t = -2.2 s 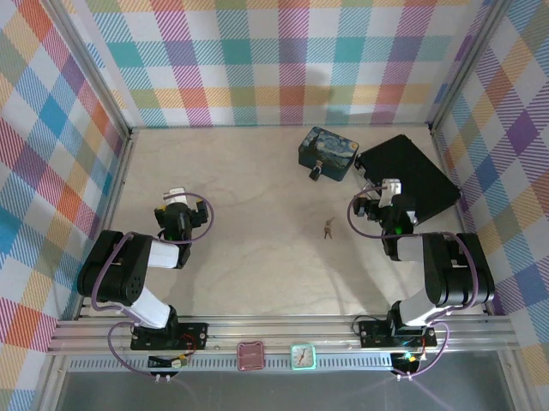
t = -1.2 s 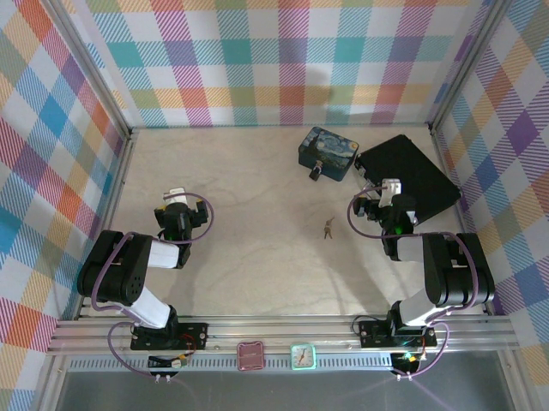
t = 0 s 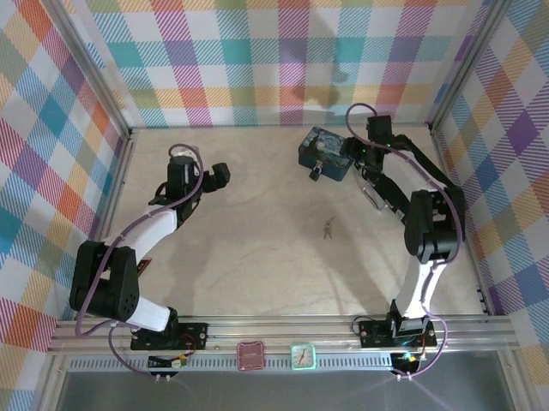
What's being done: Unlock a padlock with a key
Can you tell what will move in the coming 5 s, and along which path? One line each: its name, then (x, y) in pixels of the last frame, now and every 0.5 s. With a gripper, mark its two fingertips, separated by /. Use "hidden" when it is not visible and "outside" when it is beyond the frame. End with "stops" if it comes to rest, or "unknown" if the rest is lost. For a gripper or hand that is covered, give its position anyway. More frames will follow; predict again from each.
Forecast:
blue Starry Night tin box: (328, 153) (324, 153) (301, 159) (279, 171) (257, 184) stops
small black padlock: (316, 173) (315, 172) (300, 180) (283, 193) (266, 207) stops
small keys on a ring: (328, 229) (328, 229) (328, 229) (328, 229) (328, 229) (328, 229) (328, 229) (326, 226) (323, 218) (307, 208) (302, 203)
robot's left gripper: (193, 170)/(221, 164) (204, 188)/(230, 181) (203, 190)/(228, 182) (204, 191)/(228, 183) (219, 189)/(243, 183) (239, 192)/(263, 185) (238, 191)/(262, 185) (238, 190)/(262, 183) (239, 187)/(262, 180) (262, 189)/(279, 182) (286, 189)/(297, 183)
robot's right gripper: (349, 149)/(367, 156) (339, 141)/(360, 144) (314, 145)/(334, 144) (268, 165)/(288, 159) (294, 169)/(319, 165) (325, 220)/(342, 219) (325, 223)/(336, 223) (332, 222)/(333, 222) (325, 215)/(325, 215) (310, 205)/(310, 205) (304, 202)/(304, 202)

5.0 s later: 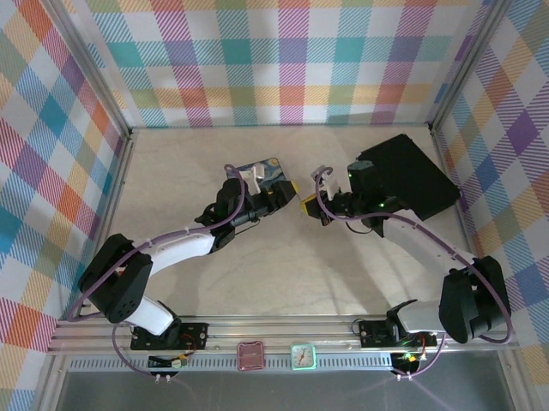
small keys on a ring: (302, 203) (302, 197) (299, 194) (298, 192) (299, 192) (300, 191) (300, 192) (298, 192) (295, 194) (298, 200) (309, 207)
robot's left gripper: (286, 189)/(297, 184) (291, 185)/(298, 180) (294, 187)/(299, 183) (297, 184)/(297, 184) (299, 180)/(299, 180) (300, 169)/(300, 169) (298, 173)/(298, 173) (299, 174)/(299, 174) (296, 172)/(296, 172) (255, 158)/(272, 159) (245, 205)/(264, 200)
robot's right gripper: (304, 202)/(304, 202) (303, 197)/(304, 197) (303, 195)/(303, 195) (301, 196)/(301, 195) (314, 182)/(325, 177) (306, 189)/(311, 186) (305, 182)/(309, 180) (300, 184)/(302, 182) (297, 183)/(297, 183) (300, 194)/(300, 194) (314, 206)/(314, 205)

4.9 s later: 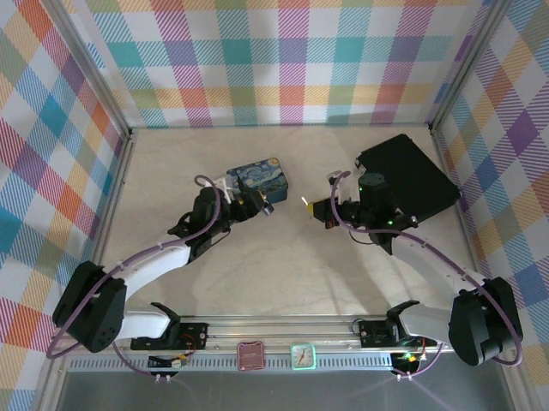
small keys on a ring: (308, 206) (312, 210) (314, 213) (312, 216) (303, 222) (293, 228) (288, 223) (284, 218) stops
robot's left gripper: (241, 198)/(260, 192) (252, 211)/(269, 207) (261, 203)/(275, 199) (269, 200)/(273, 198) (268, 203)/(270, 202) (275, 200)/(276, 198) stops
robot's right gripper: (311, 203)/(311, 203) (316, 208)/(316, 208) (316, 209)/(316, 209) (314, 214)/(314, 214) (306, 220)/(306, 220) (293, 227)/(293, 227) (290, 220)/(290, 220) (285, 214)/(285, 214) stops

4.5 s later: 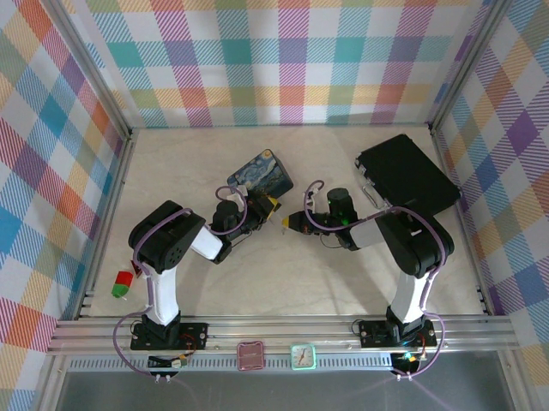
small black padlock: (273, 202) (273, 202) (273, 202) (273, 202) (274, 201) (274, 201) (273, 200) (270, 199) (272, 192) stops
small keys on a ring: (282, 223) (282, 221) (282, 219) (282, 218) (282, 217) (281, 213) (279, 211) (277, 207) (281, 201) stops
robot's left gripper: (274, 199)/(274, 197) (274, 199)/(275, 197) (275, 199)/(276, 198) (275, 201)/(276, 199) (275, 198)/(276, 197) (276, 199)/(277, 197) (275, 198)/(275, 196) (271, 196)/(272, 194) (272, 187)/(273, 186) stops
robot's right gripper: (285, 219)/(285, 219) (284, 216)/(284, 216) (283, 214)/(283, 214) (285, 214)/(285, 214) (285, 211)/(285, 211) (285, 206)/(285, 206) (282, 205)/(282, 205) (281, 201)/(281, 202) (296, 204)/(300, 207) (287, 195)/(291, 198) (281, 195)/(284, 196)

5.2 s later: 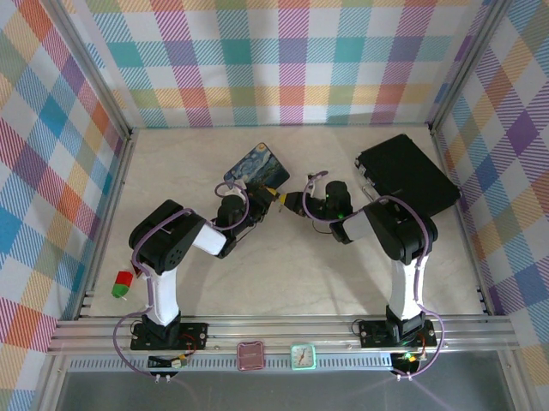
blue Starry Night tin box: (256, 171) (257, 170) (259, 170) (262, 173) (264, 176) (267, 180) stops
small black padlock: (271, 192) (270, 188) (269, 186) (269, 191) (269, 197) (269, 202) (268, 207) stops
small keys on a ring: (280, 202) (279, 199) (278, 197) (278, 203) (277, 208) (277, 213) (274, 218) (274, 221) (274, 222) (276, 220) (278, 217)
robot's left gripper: (273, 190)/(274, 188) (272, 190)/(273, 188) (271, 182)/(272, 181) (270, 178)/(271, 177) (273, 186)/(274, 185) (270, 199)/(271, 198) (266, 205)/(271, 201) (243, 200)/(252, 191) (221, 190)/(231, 180) (254, 206)/(268, 202) (263, 208)/(275, 204)
robot's right gripper: (281, 196)/(283, 196) (279, 198)/(279, 198) (275, 191)/(275, 191) (274, 188)/(274, 188) (277, 195)/(276, 200) (288, 204)/(292, 211) (291, 205)/(301, 207) (276, 210)/(290, 206) (265, 217)/(281, 210) (296, 214)/(315, 211) (314, 213)/(334, 213)

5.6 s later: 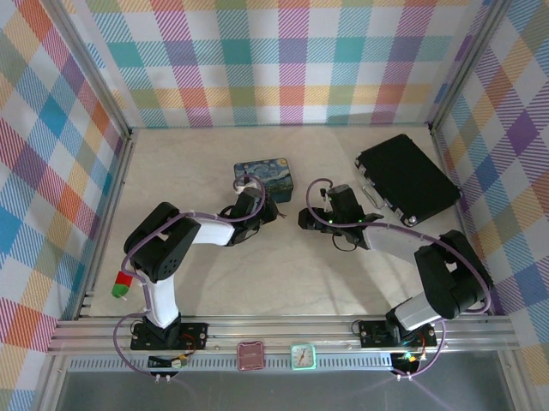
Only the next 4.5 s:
blue Starry Night tin box: (263, 182) (265, 179) (267, 177) (267, 177) (265, 176) (262, 174) (253, 173) (250, 173) (256, 175) (259, 176)
small black padlock: (271, 206) (276, 201) (279, 198) (279, 198) (278, 196) (274, 191) (265, 187) (262, 186) (269, 188) (273, 191)
small keys on a ring: (280, 214) (285, 210) (287, 207) (287, 206) (286, 205) (283, 202) (276, 198) (274, 197) (279, 201) (282, 205)
robot's left gripper: (271, 204)/(274, 203) (278, 203)/(280, 202) (282, 197)/(284, 196) (282, 198)/(283, 197) (281, 197)/(283, 195) (278, 193)/(280, 192) (268, 188)/(269, 187) (266, 186)/(267, 185) (273, 188)/(275, 187) (278, 194)/(280, 193)
robot's right gripper: (304, 216)/(322, 217) (299, 214)/(310, 218) (290, 207)/(295, 209) (288, 203)/(290, 204) (287, 204)/(287, 204) (284, 201)/(284, 201) (275, 194)/(275, 194) (274, 192)/(274, 193) (277, 193)/(281, 199) (282, 197)/(289, 198)

